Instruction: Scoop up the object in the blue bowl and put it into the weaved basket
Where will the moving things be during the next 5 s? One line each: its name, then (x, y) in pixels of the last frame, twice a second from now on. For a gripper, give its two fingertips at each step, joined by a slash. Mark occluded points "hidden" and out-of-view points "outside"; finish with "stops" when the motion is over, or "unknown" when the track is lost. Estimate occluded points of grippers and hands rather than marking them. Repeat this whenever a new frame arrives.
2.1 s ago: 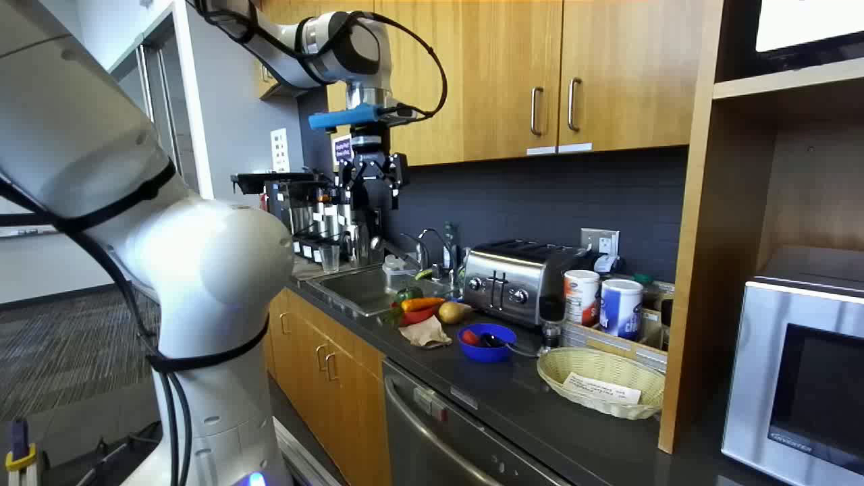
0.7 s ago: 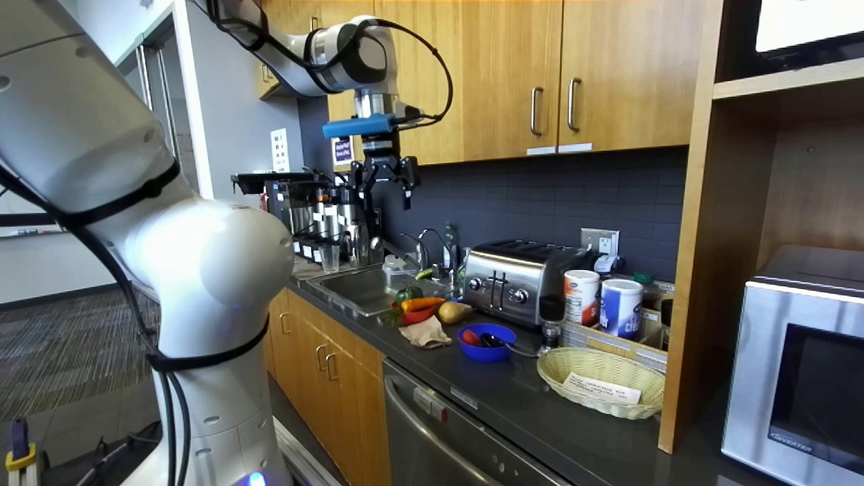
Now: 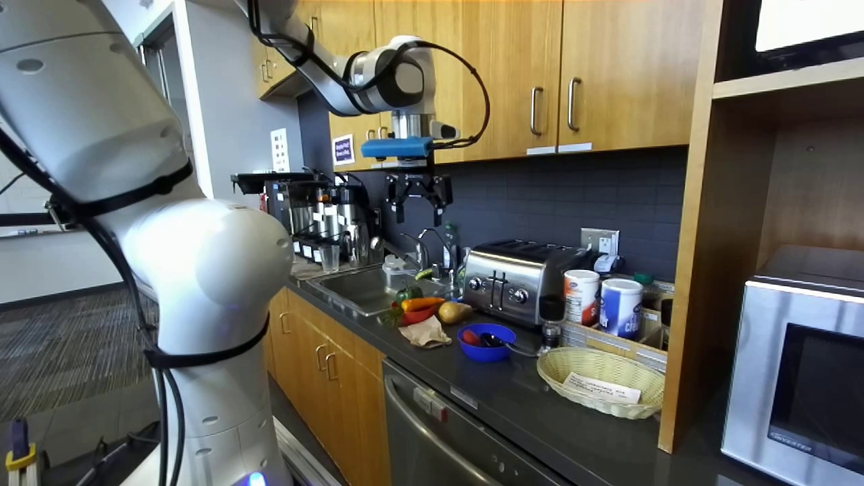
gripper: (438, 227)/(403, 224) (460, 239)/(425, 235) (472, 257)/(438, 251) (490, 280)/(452, 276) (510, 289)/(467, 293) (513, 291)/(471, 299) (511, 304)/(471, 312) (510, 308)/(470, 315) (511, 308)/(472, 315) (518, 317)/(481, 323) (532, 328)/(493, 334)

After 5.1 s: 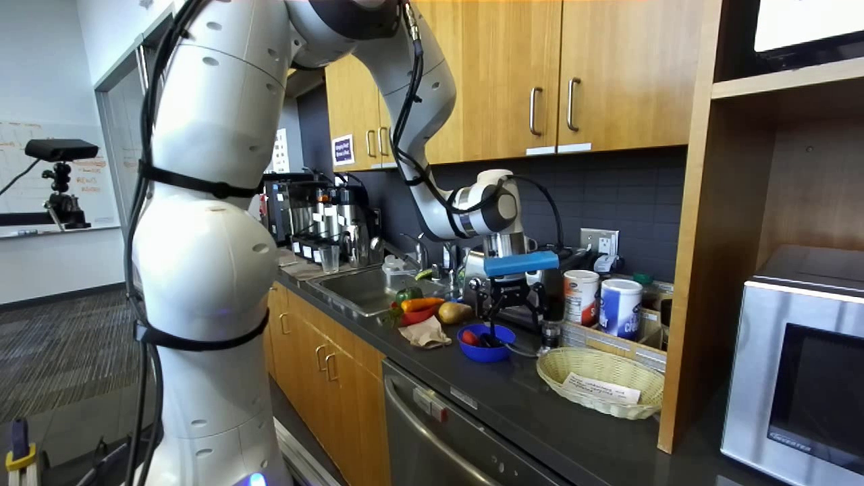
red toy strawberry: (470, 337) (470, 337) (470, 337) (470, 337) (470, 337) (470, 337) (483, 333) stops
gripper: (535, 331)/(496, 337) (538, 345)/(498, 349) (534, 349)/(494, 353) (536, 351)/(497, 356) (538, 353)/(502, 358) (529, 359)/(514, 362) (527, 360)/(517, 361) (529, 358)/(518, 360) (537, 357)/(527, 359) stops

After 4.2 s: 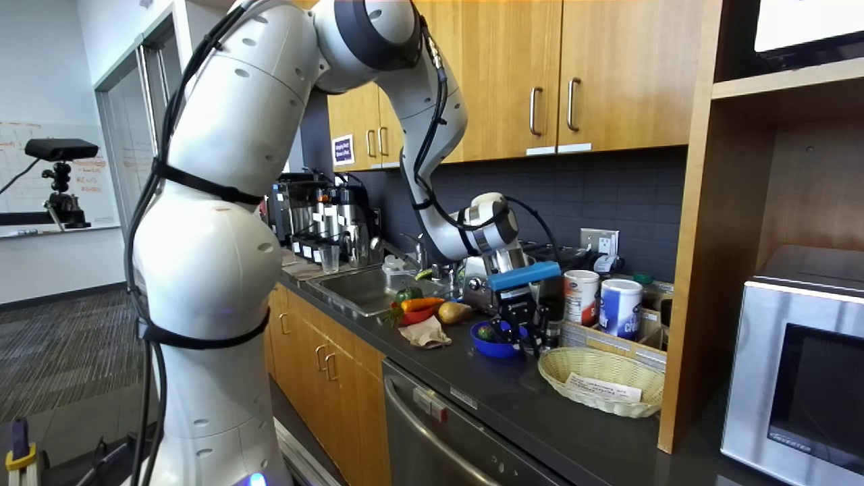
red toy strawberry: (487, 333) (487, 333) (487, 333) (487, 334) (485, 335) (480, 333) (475, 332) stops
black spoon with metal handle: (520, 347) (518, 346) (517, 344) (514, 342) (506, 340) (501, 339) (497, 337) stops
gripper: (537, 356)/(526, 359) (538, 353)/(527, 357) (539, 351)/(529, 355) (533, 348)/(523, 352) (528, 346)/(518, 350) (524, 346)/(514, 350) (514, 343)/(504, 347) (510, 341)/(501, 345) (508, 337)/(498, 340) (506, 338)/(496, 341) (502, 341)/(491, 343)

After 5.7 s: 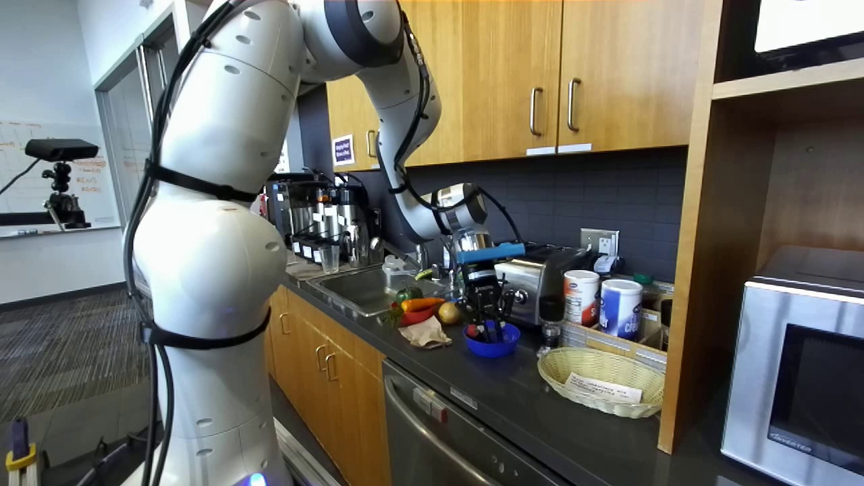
red toy strawberry: (473, 331) (475, 325) (479, 317) (483, 309) (480, 310) (478, 306) (486, 304) (498, 306) hidden hidden hidden
black spoon with metal handle: (490, 335) (492, 330) (495, 323) (499, 315) (496, 315) (493, 312) (498, 312) (507, 316) (515, 322) (522, 327) (527, 333)
gripper: (500, 339)/(490, 341) (503, 333)/(493, 335) (507, 327)/(497, 329) (511, 320)/(500, 322) (507, 321)/(496, 323) (505, 317)/(494, 318) (510, 316)/(499, 317) (518, 325)/(506, 325) (524, 331)/(511, 331) (528, 336)/(515, 335) (531, 341)/(518, 339)

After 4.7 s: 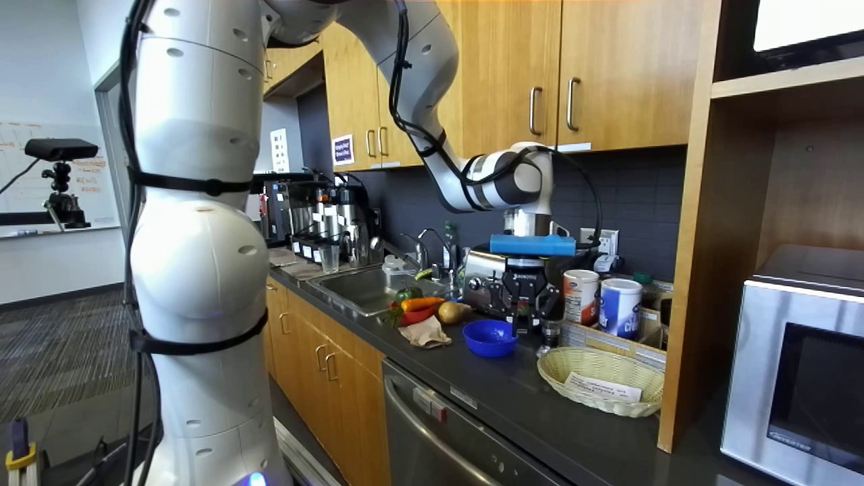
black spoon with metal handle: (524, 329) (529, 334) (535, 342) (537, 347) (540, 353) (540, 358) (536, 356) (536, 359) hidden hidden hidden
gripper: (530, 337)/(517, 336) (532, 343)/(519, 342) (535, 352)/(522, 349) (539, 360)/(525, 357) (542, 369)/(528, 366) (539, 371)/(525, 366) (531, 370)/(519, 363) (531, 373)/(519, 366) (523, 369)/(512, 361) (520, 374)/(510, 366) (519, 376)/(509, 367)

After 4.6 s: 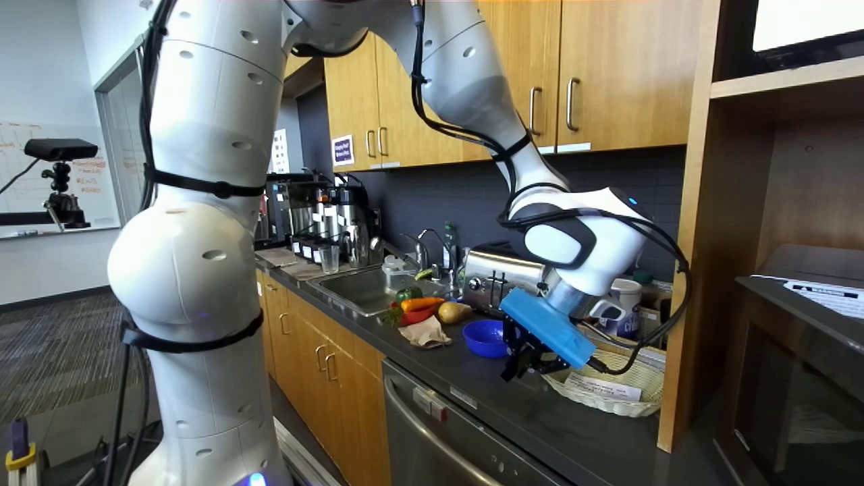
red toy strawberry: hidden hidden hidden hidden hidden hidden hidden (610, 383) (592, 380) (583, 383) (584, 383)
gripper: (520, 375)/(510, 365) (519, 376)/(509, 367) (522, 380)/(512, 370) (528, 377)/(518, 367) (532, 375)/(523, 365) (528, 358)/(519, 348) (529, 357)/(521, 347) (550, 374)/(540, 365) (560, 388)/(548, 380) (565, 392)/(552, 385) (565, 378)/(552, 373)

